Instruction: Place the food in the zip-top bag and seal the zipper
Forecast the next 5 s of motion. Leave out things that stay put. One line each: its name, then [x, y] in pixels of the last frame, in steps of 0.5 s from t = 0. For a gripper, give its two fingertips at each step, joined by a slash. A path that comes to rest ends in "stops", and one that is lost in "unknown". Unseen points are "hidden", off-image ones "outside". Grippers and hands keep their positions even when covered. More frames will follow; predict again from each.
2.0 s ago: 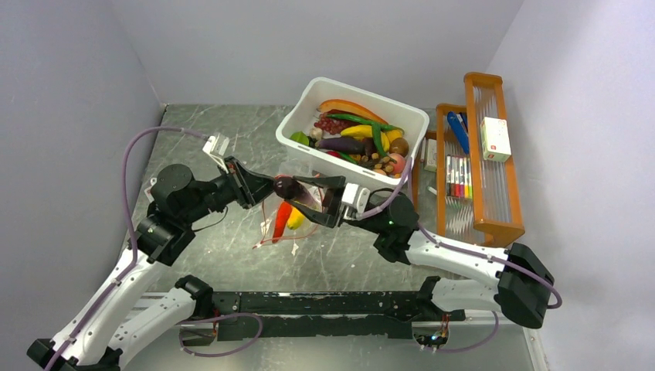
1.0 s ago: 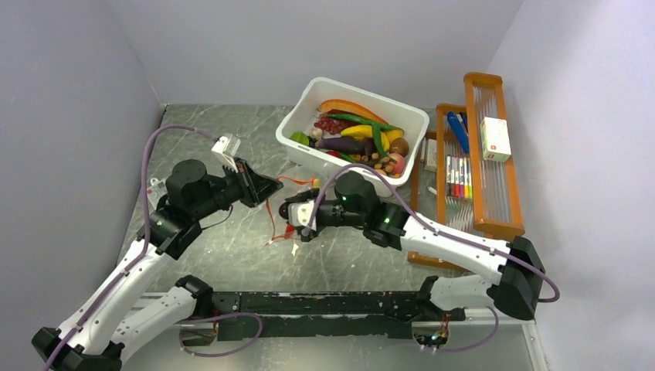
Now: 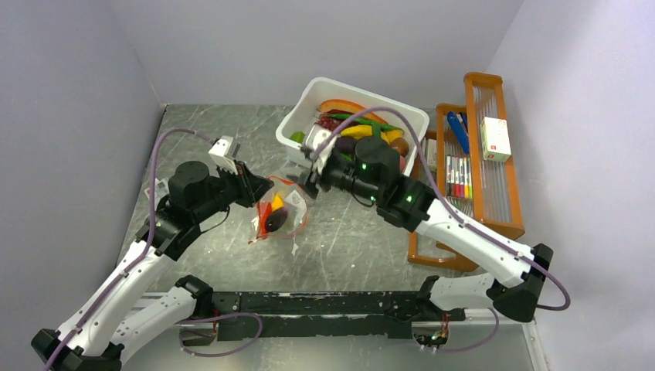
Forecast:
clear zip-top bag with orange zipper: [283, 209] [279, 217] [278, 219] [276, 221] [276, 221] [276, 221] [275, 220] [278, 217] [287, 208] [295, 201] [298, 199]
small dark purple eggplant: [276, 219] [281, 233] [279, 234] [276, 236] [276, 236] [276, 236] [276, 234] [279, 232] [286, 223] [295, 215] [296, 215]
red-orange pepper: [265, 220] [275, 227] [274, 226] [273, 225] [273, 225] [273, 225] [273, 224] [273, 224] [276, 220] [284, 213] [285, 212]
yellow banana: [280, 208] [293, 218] [292, 220] [291, 221] [291, 221] [291, 221] [290, 220] [290, 218] [291, 209] [298, 203] [300, 200]
long green chili pepper: [362, 122] hidden hidden [362, 122] [362, 122] [362, 122] [362, 120] [363, 107] [361, 112] [327, 146] [307, 186]
robot's left gripper: [271, 182]/[273, 182] [275, 191]/[276, 192] [271, 196]/[273, 197] [271, 196]/[272, 197] [271, 195]/[272, 197] [271, 195]/[272, 197] [269, 194]/[271, 196] [269, 193]/[270, 194] [276, 184]/[278, 185] [284, 174]/[285, 174] [287, 173]/[288, 173]
robot's right gripper: [288, 174]/[300, 150] [329, 120]/[341, 111] [357, 117]/[366, 111] [355, 120]/[361, 115] [352, 121]/[358, 116] [355, 122]/[361, 116] [358, 120]/[361, 117] [364, 103]/[369, 100] [358, 113]/[363, 110] [329, 137]/[332, 132] [309, 186]/[310, 179]

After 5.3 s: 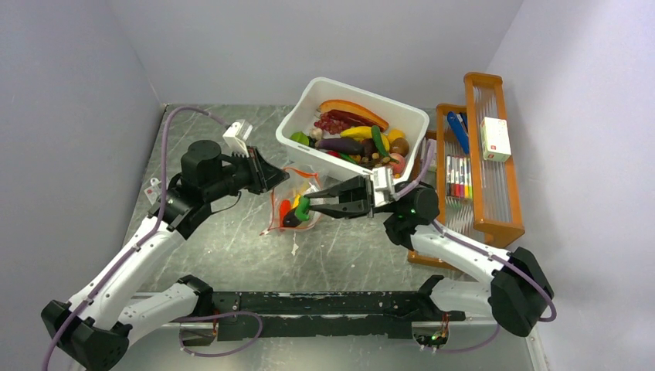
clear zip-top bag with orange zipper: [298, 200] [302, 200] [306, 202] [308, 207] [308, 208] [303, 209] [295, 213] [288, 214] stops
small dark purple eggplant: [295, 217] [302, 216] [309, 216] [314, 216] hidden [309, 223] [302, 228] [295, 229] [291, 226] stops
red-orange pepper: [285, 212] [291, 210] [300, 210] [307, 217] [307, 221] [300, 221] [290, 222] [282, 221] [276, 219] stops
yellow banana: [299, 200] [306, 193] [314, 192] [318, 200] hidden hidden [312, 215] [308, 215] stops
long green chili pepper: [302, 209] [292, 213] [294, 205] [301, 200] [302, 204] [298, 206] [291, 209] [284, 210] stops
robot's left gripper: [287, 174]/[289, 174] [289, 177]/[291, 177] [289, 185]/[290, 186] [284, 183]/[286, 184] [285, 182]/[286, 182] [284, 180]/[285, 181] [282, 188]/[283, 189] [268, 182]/[269, 184] stops
robot's right gripper: [305, 203]/[305, 196] [293, 216]/[293, 210] [302, 204]/[303, 199] [309, 198]/[310, 193] [309, 208]/[311, 200] [299, 191]/[310, 169] [308, 161]/[324, 145] [337, 126]/[352, 118] [348, 116]/[362, 106] [353, 124]/[368, 112] [353, 122]/[368, 110]

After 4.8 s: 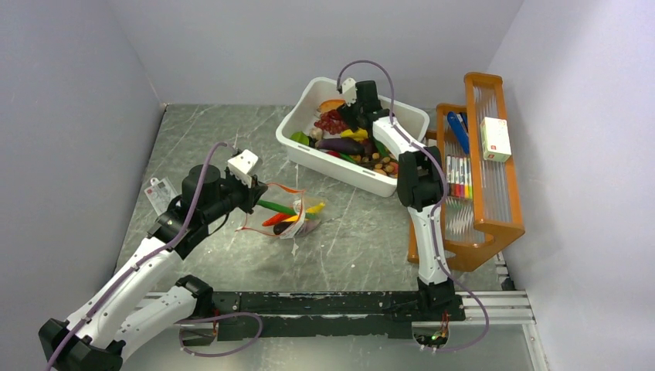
clear zip-top bag with orange zipper: [283, 212] [283, 212] [283, 212] [283, 211] [283, 209] [283, 209] [283, 209] [283, 209] [283, 209] [284, 204] [286, 198]
small dark purple eggplant: [291, 226] [291, 226] [291, 226] [291, 225] [291, 224] [291, 223] [292, 222] [292, 222] [292, 222] [291, 218] [290, 213]
yellow banana: [304, 213] [304, 213] [304, 213] [305, 212] [305, 212] [305, 211] [306, 210] [306, 210] [306, 210] [299, 208] [291, 205]
long green chili pepper: [283, 209] [283, 209] [283, 209] [285, 209] [286, 209] [286, 209] [286, 208] [286, 208] [286, 208] [285, 202] [284, 195]
large purple eggplant: [339, 146] [339, 146] [339, 146] [339, 146] [339, 146] [338, 144] [338, 143] [337, 121] [328, 126] [320, 148] [318, 173]
robot's left gripper: [265, 185]/[267, 186] [265, 185]/[267, 186] [265, 185]/[266, 186] [264, 184]/[266, 185] [262, 182]/[264, 183] [262, 183]/[264, 184] [262, 182]/[264, 183] [262, 182]/[263, 183] [262, 182]/[263, 183] [265, 183]/[267, 184] [274, 163]/[276, 164]
robot's right gripper: [353, 122]/[369, 110] [350, 125]/[362, 113] [343, 122]/[355, 110] [357, 123]/[370, 116] [347, 129]/[361, 120] [345, 146]/[358, 137] [347, 147]/[354, 141] [346, 129]/[355, 123] [340, 135]/[349, 126] [338, 154]/[346, 142] [360, 180]/[366, 165]

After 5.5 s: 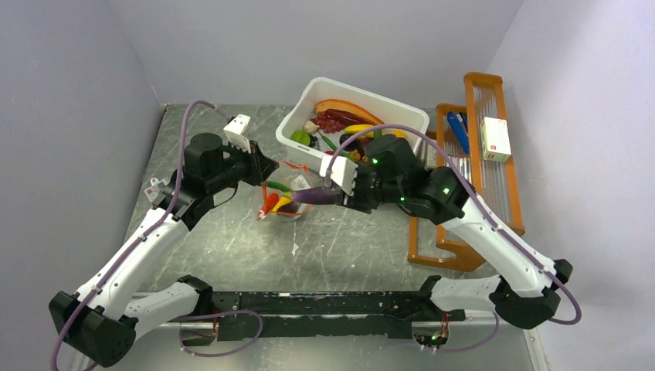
clear zip-top bag with orange zipper: [287, 193] [288, 194] [289, 195] [291, 197] [293, 199] [294, 199] [295, 196] [303, 199] [304, 206] [308, 209] [310, 207]
small dark purple eggplant: [289, 208] hidden hidden hidden [296, 218] [297, 216] [300, 209] [313, 220] [304, 233] stops
red-orange pepper: [269, 204] hidden hidden hidden [275, 212] [278, 212] [283, 211] [303, 227] [299, 233] [302, 233] [303, 224]
yellow banana: [283, 203] hidden hidden [288, 216] [287, 214] [290, 210] [297, 203] [321, 210] [322, 222] [319, 226] [319, 218]
long green chili pepper: [283, 189] hidden hidden hidden [287, 193] [287, 191] [287, 185] [292, 192] [298, 209] [303, 211] [308, 210]
large purple eggplant: [315, 196] hidden hidden hidden [294, 207] [294, 204] [296, 196] [310, 201] [311, 218] stops
robot's left gripper: [277, 163]/[278, 164] [282, 165]/[284, 166] [284, 167]/[286, 167] [285, 167]/[286, 168] [284, 170]/[285, 170] [281, 169]/[283, 170] [280, 171]/[281, 171] [274, 173]/[276, 174] [269, 166]/[271, 166] [273, 184]/[292, 197] [289, 194]/[307, 204]
robot's right gripper: [344, 199]/[347, 183] [318, 203]/[320, 188] [306, 197]/[305, 181] [306, 206]/[304, 180] [314, 167]/[327, 149] [308, 185]/[319, 176] [313, 180]/[314, 179] [311, 164]/[312, 163] [306, 166]/[307, 165] [304, 163]/[304, 162] [303, 160]/[304, 160]

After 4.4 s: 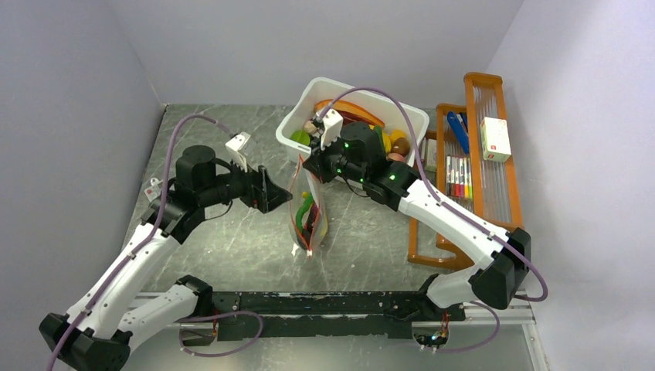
clear zip-top bag with orange zipper: [308, 209] [310, 207] [306, 203] [301, 202] [298, 201] [301, 201] [302, 201] [296, 203] [290, 206] stops
small dark purple eggplant: [306, 235] [307, 230] [303, 223] [295, 223] [290, 223] [294, 221] [296, 220] [287, 222] [277, 224] stops
red-orange pepper: [302, 234] [303, 225] [303, 216] [295, 216] [290, 216] [294, 214] [296, 212] [286, 211] [275, 210] stops
yellow banana: [319, 226] [319, 219] [311, 209] [312, 211] [313, 212] [310, 209] [307, 207] [298, 211] [288, 214] stops
large purple eggplant: [312, 219] [312, 215] [308, 208] [306, 209] [304, 210] [306, 208] [307, 207] [303, 208] stops
robot's left gripper: [273, 182]/[291, 195] [287, 195]/[306, 204] [280, 164]/[302, 176] [276, 181]/[296, 189] [278, 184]/[280, 185] [272, 162]/[290, 172] [281, 173]/[306, 182] [288, 174]/[290, 175] [290, 179]/[292, 180] [293, 183]/[295, 184] [294, 184]/[296, 185]
robot's right gripper: [304, 163]/[305, 163] [303, 161]/[304, 160] [300, 153]/[301, 153] [300, 153]/[301, 153] [303, 159]/[304, 159] [301, 153]/[302, 153] [303, 156]/[303, 156] [307, 154]/[308, 154] [302, 160]/[304, 159] [310, 152]/[328, 145] [358, 127]/[372, 124]

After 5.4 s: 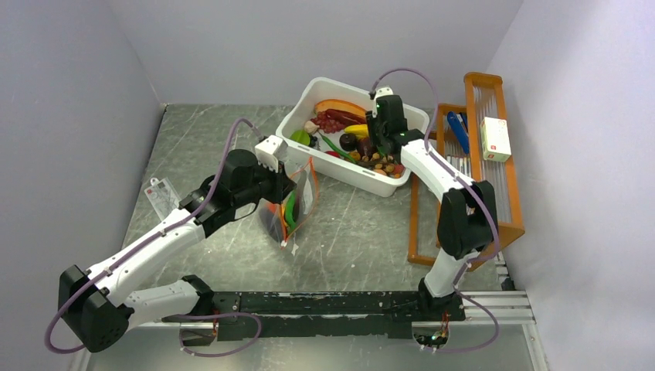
small dark purple eggplant: [273, 225] [273, 225] [273, 225] [274, 225] [277, 225] [278, 225] [279, 224] [282, 224] stops
red-orange pepper: [274, 210] [274, 210] [274, 209] [275, 209] [277, 207] [278, 206] [280, 206] [283, 205] stops
yellow banana: [287, 215] [287, 215] [287, 215] [287, 215] [287, 211] [288, 209] [290, 208] [292, 205] stops
dark green cucumber: [379, 141] [381, 141] [383, 140] [384, 140] [377, 143] [348, 156] [319, 170] [301, 182] [304, 187] [305, 191] [307, 195]
robot's right gripper: [374, 135]/[383, 133] [375, 127]/[388, 124] [375, 131]/[382, 129] [378, 115]/[385, 114] [375, 113]/[382, 112] [342, 134]/[347, 129] [314, 166]/[318, 157] [297, 181]/[300, 172] [301, 185]/[304, 177] [306, 156]/[311, 150] [306, 162]/[312, 160]

